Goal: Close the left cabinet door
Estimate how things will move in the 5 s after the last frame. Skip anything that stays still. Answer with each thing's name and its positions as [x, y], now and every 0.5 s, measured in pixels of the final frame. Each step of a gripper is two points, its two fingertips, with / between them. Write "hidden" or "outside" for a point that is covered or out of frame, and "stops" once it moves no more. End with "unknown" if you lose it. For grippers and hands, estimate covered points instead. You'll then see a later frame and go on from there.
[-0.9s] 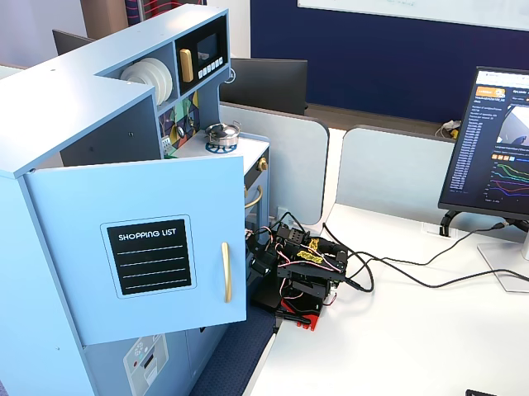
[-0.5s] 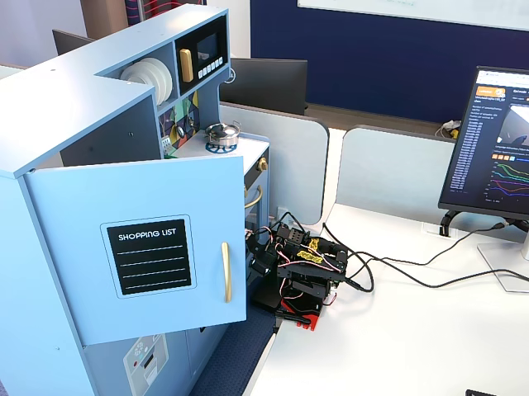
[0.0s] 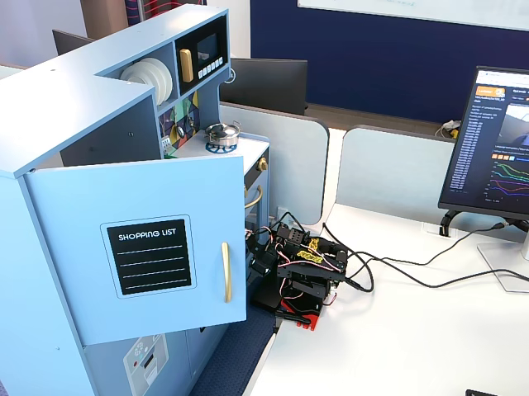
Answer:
light blue cabinet door with shopping list: [146, 246] [146, 246] [146, 246] [146, 246] [146, 246] [146, 245] [142, 237] [124, 222] [108, 214] stops
black robot gripper: [249, 278]/[248, 281] [241, 293]/[243, 297] [231, 292]/[237, 300] [246, 301]/[255, 307] [262, 309]/[273, 313] [255, 309]/[268, 313] [231, 289]/[244, 295] [193, 257]/[201, 265] [167, 229]/[170, 237] [171, 232]/[173, 239] [206, 246]/[204, 252]

